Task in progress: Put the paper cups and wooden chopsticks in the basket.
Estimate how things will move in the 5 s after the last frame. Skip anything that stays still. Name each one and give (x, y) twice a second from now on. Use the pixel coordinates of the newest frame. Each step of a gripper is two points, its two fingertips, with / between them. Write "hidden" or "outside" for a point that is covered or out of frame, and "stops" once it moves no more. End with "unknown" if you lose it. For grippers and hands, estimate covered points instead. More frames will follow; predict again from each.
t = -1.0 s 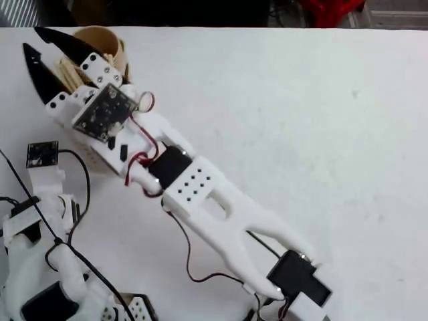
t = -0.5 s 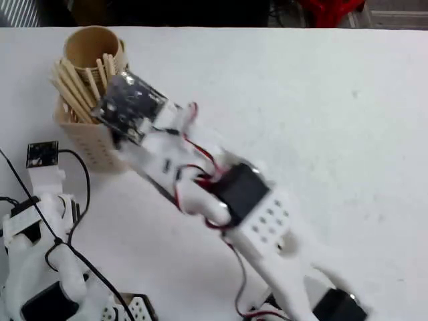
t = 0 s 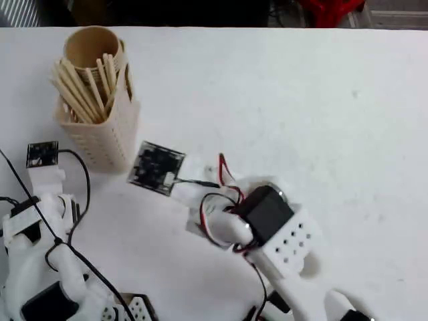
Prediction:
wooden chopstick: hidden hidden (215, 187) (215, 169) (216, 151) (165, 111) (114, 70) (65, 43) (61, 41) (63, 45) (72, 47)
right gripper: (187, 204)/(197, 186) (205, 199)/(214, 183) (215, 191)/(222, 179) (216, 173)/(222, 165) (217, 156)/(221, 152) (161, 111)/(166, 107) (105, 67)/(110, 62) (49, 36)/(55, 31) (41, 25)/(47, 20) (53, 39)/(60, 34) (61, 41)/(72, 32)

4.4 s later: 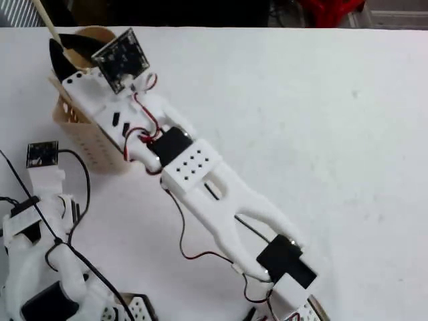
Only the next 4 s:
wooden chopstick: (61, 44) (70, 46) (80, 48) (84, 56) (81, 74) (78, 91) stops
left gripper: (44, 199)/(51, 199) (44, 199)/(51, 199) (44, 199)/(51, 199) (47, 198)/(54, 198) (55, 196)/(62, 196) (63, 194)/(70, 194) (75, 201)/(81, 201) (86, 208)/(93, 209) (98, 215)/(105, 216)
right gripper: (51, 39)/(58, 34) (59, 40)/(70, 32) (67, 42)/(81, 30) (96, 63)/(110, 51) (156, 114)/(165, 106) (216, 165)/(220, 160) (243, 184)/(248, 181) (271, 203)/(276, 201) (298, 221)/(304, 221)

